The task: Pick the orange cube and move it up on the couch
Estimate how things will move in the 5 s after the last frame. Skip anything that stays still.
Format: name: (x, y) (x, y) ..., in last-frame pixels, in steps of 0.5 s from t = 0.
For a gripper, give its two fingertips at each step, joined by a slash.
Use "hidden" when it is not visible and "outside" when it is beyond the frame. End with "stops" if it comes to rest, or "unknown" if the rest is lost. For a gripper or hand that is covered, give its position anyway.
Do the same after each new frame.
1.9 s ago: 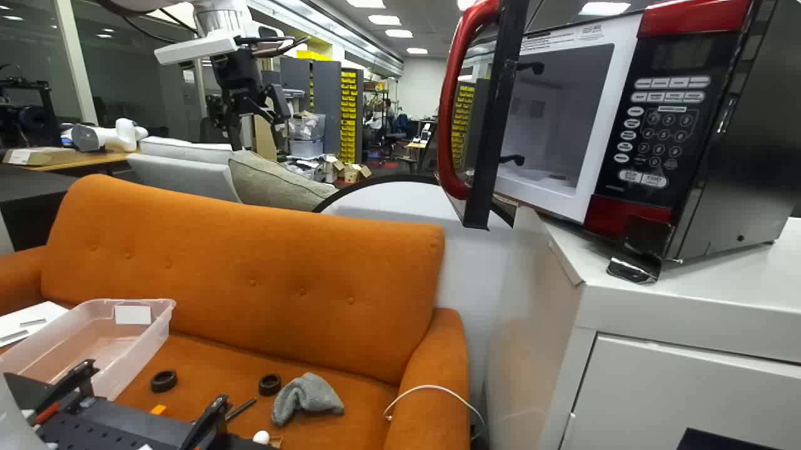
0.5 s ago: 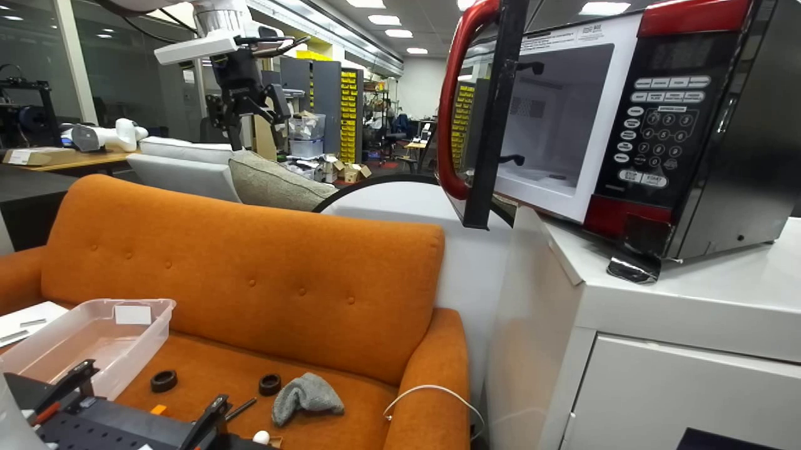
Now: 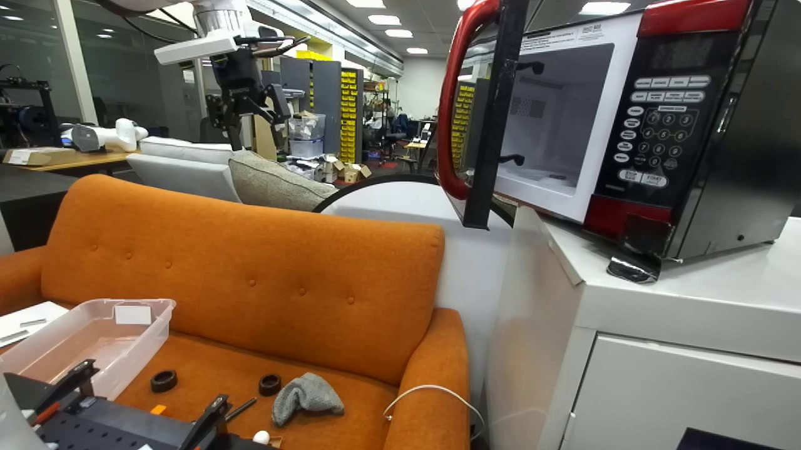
gripper: (278, 147)/(239, 151) (273, 151)/(235, 155) (266, 179)/(226, 184) (265, 180)/(225, 185) (237, 233)/(194, 234) (237, 235)/(194, 236) (211, 269)/(165, 267) (199, 306)/(153, 304) (197, 306)/(150, 304) (171, 351)/(122, 349) (175, 369)/(129, 366)

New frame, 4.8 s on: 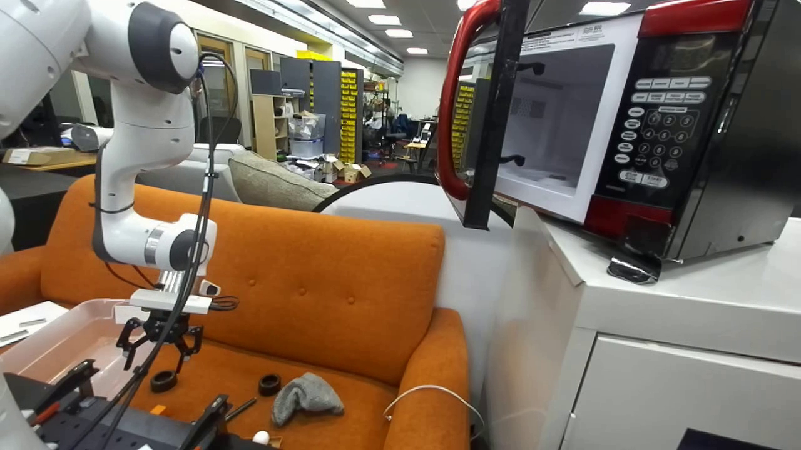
small orange cube: (158, 411) (158, 411) (158, 411) (158, 411) (158, 411) (158, 411) (158, 411) (158, 411) (159, 411) (164, 411) (172, 395)
gripper: (174, 369)/(128, 366) (175, 368)/(129, 365) (177, 365)/(134, 362) (186, 388)/(145, 388) (188, 390)/(148, 391) (183, 398)/(143, 397) (185, 408)/(149, 408) (184, 409)/(149, 408) (178, 412)/(154, 411) (171, 412)/(160, 411) (169, 393)/(158, 393)

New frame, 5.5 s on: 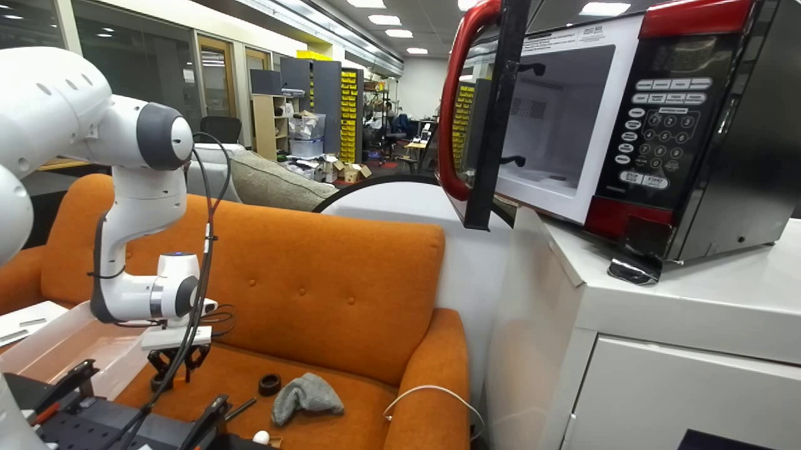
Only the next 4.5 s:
small orange cube: (180, 379) (184, 375) (186, 371) (188, 366) (190, 361) stops
gripper: (185, 379)/(174, 380) (188, 377)/(176, 379) (185, 379)/(173, 381) (192, 363)/(181, 366) (204, 356)/(194, 360) (202, 351)/(193, 355) (199, 355)/(190, 360) (206, 349)/(184, 361) (213, 331)/(186, 345) (207, 307)/(178, 321)

